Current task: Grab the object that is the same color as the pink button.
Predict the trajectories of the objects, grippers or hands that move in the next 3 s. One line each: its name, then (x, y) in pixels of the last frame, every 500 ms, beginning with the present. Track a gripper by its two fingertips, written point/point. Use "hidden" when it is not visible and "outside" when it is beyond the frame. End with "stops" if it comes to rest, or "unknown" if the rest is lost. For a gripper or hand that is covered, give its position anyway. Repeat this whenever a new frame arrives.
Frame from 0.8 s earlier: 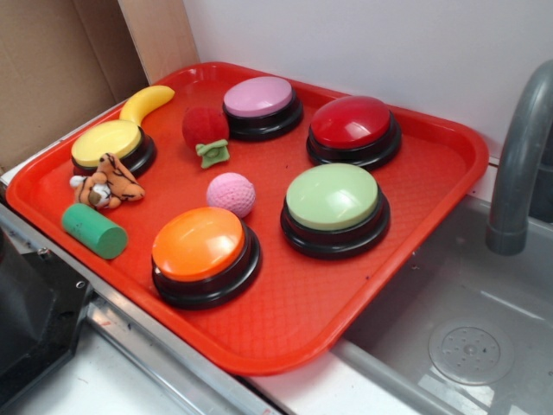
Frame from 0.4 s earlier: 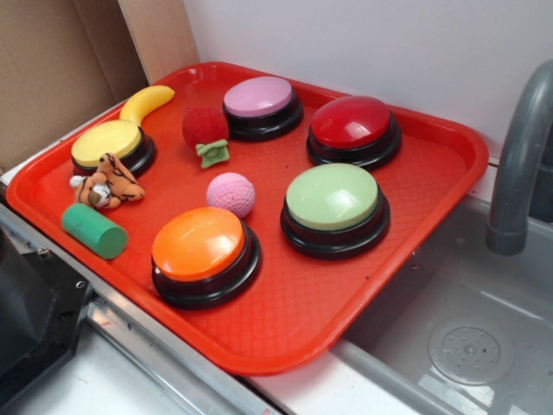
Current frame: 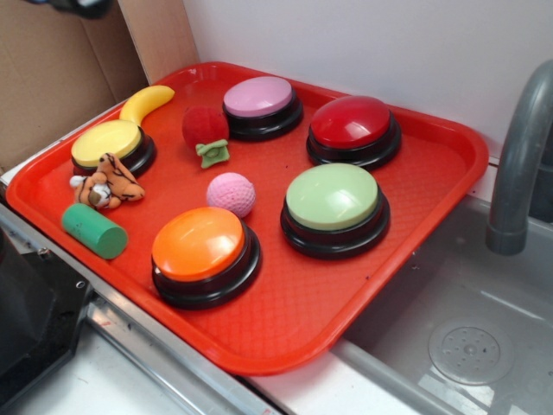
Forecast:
pink golf ball: (231, 196) (231, 196) (231, 196) (233, 198) (232, 198) (222, 155) (195, 73)
robot's right gripper: (49, 15)/(91, 25) (147, 84)/(199, 94) (190, 154)/(243, 169) (194, 194)/(245, 207) (207, 211)/(245, 219) (206, 198)/(236, 205) (181, 79)/(208, 93)

